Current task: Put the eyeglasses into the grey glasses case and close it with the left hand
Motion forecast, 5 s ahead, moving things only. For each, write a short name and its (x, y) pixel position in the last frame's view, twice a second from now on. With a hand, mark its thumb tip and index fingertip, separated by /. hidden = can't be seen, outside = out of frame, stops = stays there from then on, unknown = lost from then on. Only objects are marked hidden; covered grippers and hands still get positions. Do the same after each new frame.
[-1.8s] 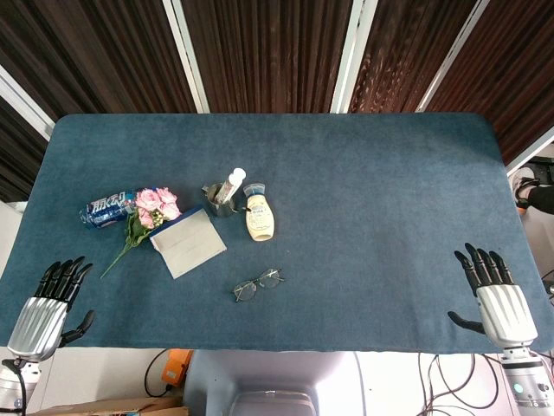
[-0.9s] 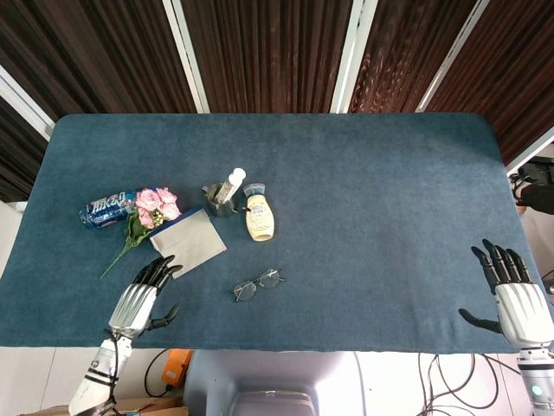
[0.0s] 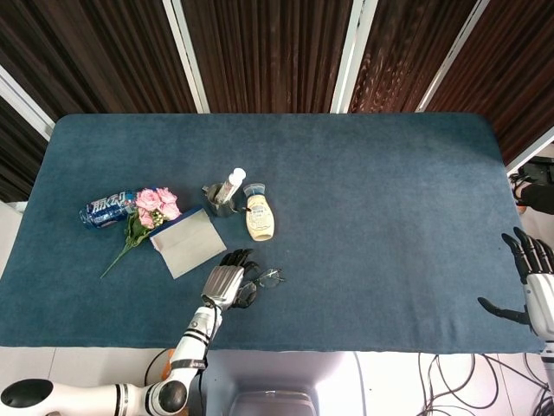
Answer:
wire-rimmed eyeglasses: (258, 284) (260, 286) (261, 295) (257, 298) (255, 298) (240, 279) (219, 257) (200, 238) (192, 230) (185, 227) (182, 227)
pink flower bouquet: (147, 218) (147, 218) (147, 218) (147, 218) (147, 218) (147, 218) (147, 218) (147, 218) (140, 216) (134, 218) (132, 219)
blue drink bottle: (118, 206) (118, 206) (118, 206) (118, 206) (118, 206) (118, 206) (118, 206) (118, 206) (116, 202) (114, 193) (114, 191)
left robot hand: (255, 287)/(259, 267) (259, 292)/(260, 278) (258, 295)/(259, 289) (255, 296)/(255, 291) (252, 296)/(252, 291) (237, 280)/(237, 276) (217, 258)/(216, 254) (200, 239)/(199, 235) (191, 232)/(190, 228) (183, 230)/(182, 226) (179, 229)/(178, 225)

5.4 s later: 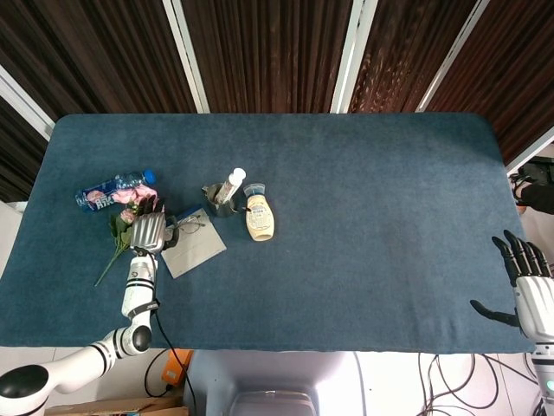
left robot hand: (177, 229)/(176, 224) (191, 243)/(190, 233) (209, 260)/(206, 244) (208, 265)/(203, 246) (207, 270)/(202, 246) (205, 266)/(199, 246) (202, 264)/(198, 245) (195, 262)/(196, 243) (189, 257)/(192, 240) (186, 252)/(188, 235) (183, 246)/(185, 229)

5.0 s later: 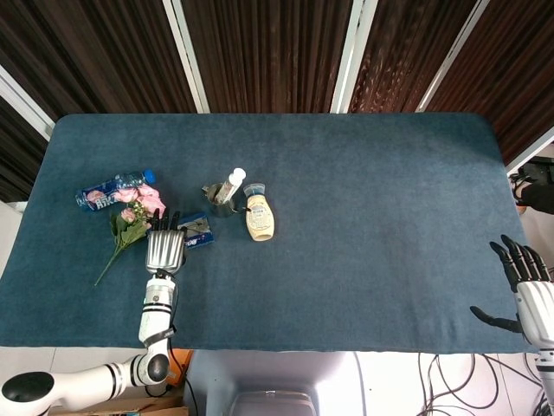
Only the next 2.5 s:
left robot hand: (183, 247)/(185, 230) (179, 233)/(179, 217) (179, 227)/(178, 211) (176, 223)/(175, 202) (184, 222)/(183, 193) (154, 272)/(158, 231)
right robot hand: (471, 307)/(490, 242) (471, 305)/(492, 241) (472, 304)/(493, 240) (473, 304)/(493, 240) (473, 305)/(493, 241) (464, 310)/(479, 247)

